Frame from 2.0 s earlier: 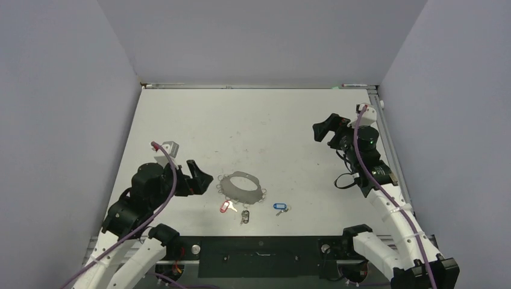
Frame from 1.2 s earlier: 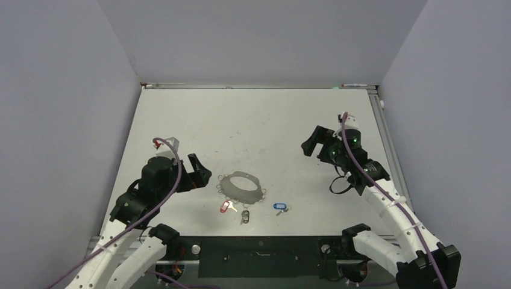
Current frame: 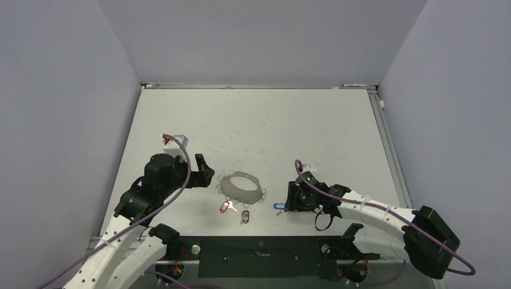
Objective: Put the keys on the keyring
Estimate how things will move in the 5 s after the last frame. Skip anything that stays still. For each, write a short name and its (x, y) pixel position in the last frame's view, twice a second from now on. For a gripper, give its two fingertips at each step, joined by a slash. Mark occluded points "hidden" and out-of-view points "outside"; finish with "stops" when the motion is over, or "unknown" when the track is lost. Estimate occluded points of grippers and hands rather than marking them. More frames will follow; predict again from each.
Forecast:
key with blue tag: (280, 208) (280, 208) (281, 207) (281, 202) (278, 195) (271, 185) (264, 184) (259, 190) (257, 188) (252, 187) (247, 186)
robot's left gripper: (189, 170)/(213, 171) (189, 169)/(213, 171) (189, 169)/(213, 171) (189, 169)/(213, 171) (206, 169)/(224, 176) (225, 164)/(232, 176) (247, 172)/(249, 182) (255, 178)/(256, 184) (257, 182)/(257, 183) (250, 177)/(251, 179) (246, 177)/(247, 179)
robot's right gripper: (286, 207)/(296, 206) (285, 205)/(291, 205) (287, 207)/(289, 206) (285, 204)/(287, 203) (279, 190)/(281, 189) (272, 177)/(273, 176) (267, 176)/(267, 174) (260, 184)/(260, 182) (258, 184)/(259, 182) (257, 180)/(267, 163) (289, 172)/(306, 167)

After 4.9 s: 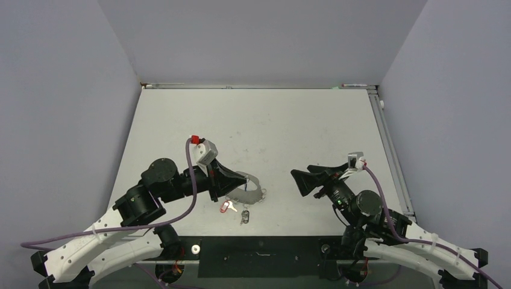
key with blue tag: (247, 184) (248, 195) (248, 202) (248, 204) (248, 205) (247, 205) (247, 206) (247, 205) (249, 206) (268, 186) (285, 184)
robot's left gripper: (246, 178)/(247, 179) (248, 186)/(248, 188) (249, 193)/(249, 195) (249, 196)/(249, 198) (249, 198)/(249, 199) (249, 197)/(249, 199) (249, 199)/(249, 200) (249, 200)/(249, 202) (248, 188)/(248, 214) (232, 161)/(248, 184) (226, 152)/(238, 175)
robot's right gripper: (291, 171)/(307, 166) (258, 196)/(263, 183) (249, 206)/(249, 196) (250, 204)/(250, 196) (249, 201)/(249, 195) (249, 201)/(249, 195) (249, 202)/(249, 196) (248, 203)/(248, 200) (251, 201)/(251, 198) (269, 183)/(270, 181) (288, 181)/(289, 179)

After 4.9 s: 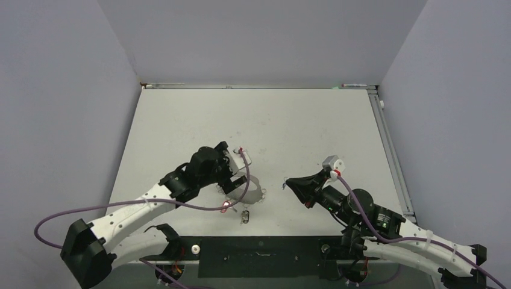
key with blue tag: (284, 184) (290, 183) (294, 183) (296, 182) (292, 186) (282, 193) stops
robot's left gripper: (227, 155)/(240, 178) (230, 152)/(238, 175) (249, 177)/(262, 190) (255, 176)/(269, 184) (229, 171)/(244, 176) (214, 165)/(230, 168) (209, 165)/(226, 171) (210, 171)/(226, 179) (204, 168)/(221, 174) (197, 165)/(215, 170) (194, 164)/(213, 169)
robot's right gripper: (286, 181)/(287, 180) (291, 179)/(292, 178) (296, 179)/(298, 179) (295, 180)/(297, 180) (300, 178)/(302, 177) (284, 188)/(286, 188) (286, 191)/(288, 191) (289, 186)/(303, 186) (258, 183)/(268, 177) (232, 182)/(237, 174) (228, 181)/(231, 175)

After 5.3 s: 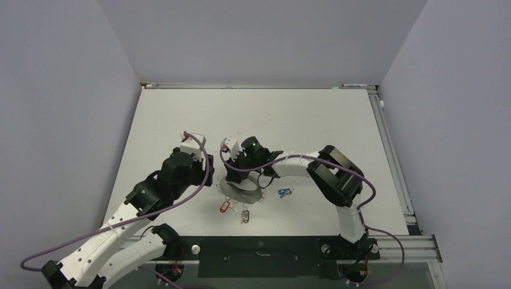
large flat metal keyring: (241, 188) (241, 189) (240, 190) (238, 188) (239, 195) (240, 204) (240, 203) (239, 200) (239, 199) (236, 198) (215, 206)
key with red tag: (228, 207) (228, 207) (228, 207) (227, 206) (231, 213) (237, 223) (239, 225) (241, 226) (239, 226) (236, 222) (216, 228)
key with black tag: (245, 216) (245, 216) (245, 216) (244, 215) (242, 217) (239, 221) (239, 221) (240, 218) (246, 218) (242, 217) (213, 225)
robot's left gripper: (194, 164)/(212, 168) (195, 163)/(213, 168) (195, 162)/(213, 167) (200, 162)/(217, 169) (216, 170)/(224, 180) (231, 188)/(233, 197) (236, 192)/(237, 202) (236, 194)/(236, 201) (233, 197)/(233, 199) (228, 190)/(229, 191) (226, 187)/(226, 188)
robot's right gripper: (227, 179)/(230, 173) (225, 178)/(227, 173) (224, 177)/(225, 175) (222, 175)/(223, 173) (235, 187)/(235, 185) (238, 195)/(237, 193) (237, 198)/(236, 195) (234, 199)/(233, 196) (230, 200)/(229, 197) (227, 202)/(224, 186) (234, 179)/(235, 162)

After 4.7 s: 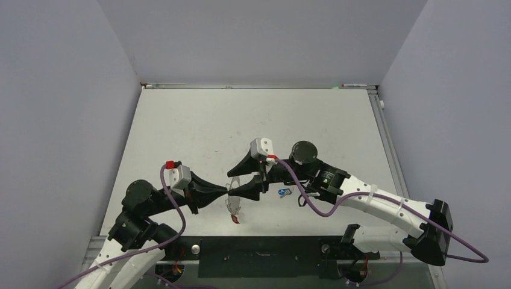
large flat metal keyring: (233, 196) (199, 215) (199, 215) (199, 215) (199, 215) (199, 215) (199, 215) (199, 215) (199, 215) (203, 213) (212, 209)
key with red tag: (235, 219) (198, 236) (198, 236) (198, 236) (198, 236) (198, 236) (198, 236) (198, 236) (198, 236) (198, 236) (202, 232)
key with black tag: (235, 215) (194, 235) (193, 235) (193, 235) (193, 235) (193, 235) (193, 235) (193, 235) (193, 235) (194, 235) (223, 227)
robot's left gripper: (227, 188)/(227, 190) (222, 177)/(223, 178) (203, 161)/(212, 164) (201, 161)/(209, 164) (200, 160)/(209, 164) (201, 161)/(209, 165) (201, 161)/(209, 165) (200, 161)/(209, 165) (200, 161)/(209, 164) (200, 161)/(209, 165) (210, 164)/(217, 171)
robot's right gripper: (228, 191)/(227, 174) (237, 176)/(240, 163) (228, 203)/(233, 194) (225, 205)/(226, 198) (224, 209)/(224, 203) (222, 206)/(222, 200) (221, 206)/(221, 201) (220, 207)/(219, 202) (222, 209)/(222, 207) (225, 208)/(225, 206) (228, 204)/(228, 202)

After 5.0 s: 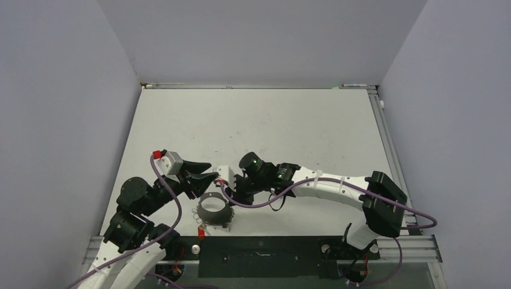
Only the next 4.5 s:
large flat metal keyring: (213, 209) (234, 203) (235, 199) (237, 195) (238, 203) (236, 201) (233, 201) (231, 200) (224, 204) (221, 202)
key with red tag: (203, 232) (229, 221) (235, 217) (244, 213) (241, 219) (234, 219) (231, 223) (228, 227) (227, 229) (224, 228)
key with black tag: (226, 226) (246, 223) (245, 221) (247, 217) (247, 223) (241, 226) (234, 228) (228, 229) stops
robot's left gripper: (211, 164)/(218, 172) (213, 161)/(223, 182) (217, 175)/(223, 202) (224, 185)/(226, 199) (233, 195)/(234, 203) (234, 198)/(235, 202) (232, 196)/(232, 198) (225, 195)/(225, 197) (217, 195)/(218, 197) (216, 194)/(216, 196)
robot's right gripper: (229, 205)/(229, 202) (239, 205)/(239, 202) (238, 195)/(238, 192) (236, 197)/(236, 194) (234, 203)/(234, 200) (235, 203)/(234, 200) (229, 206)/(228, 193) (238, 195)/(241, 174) (226, 201)/(227, 187) (220, 195)/(221, 184)

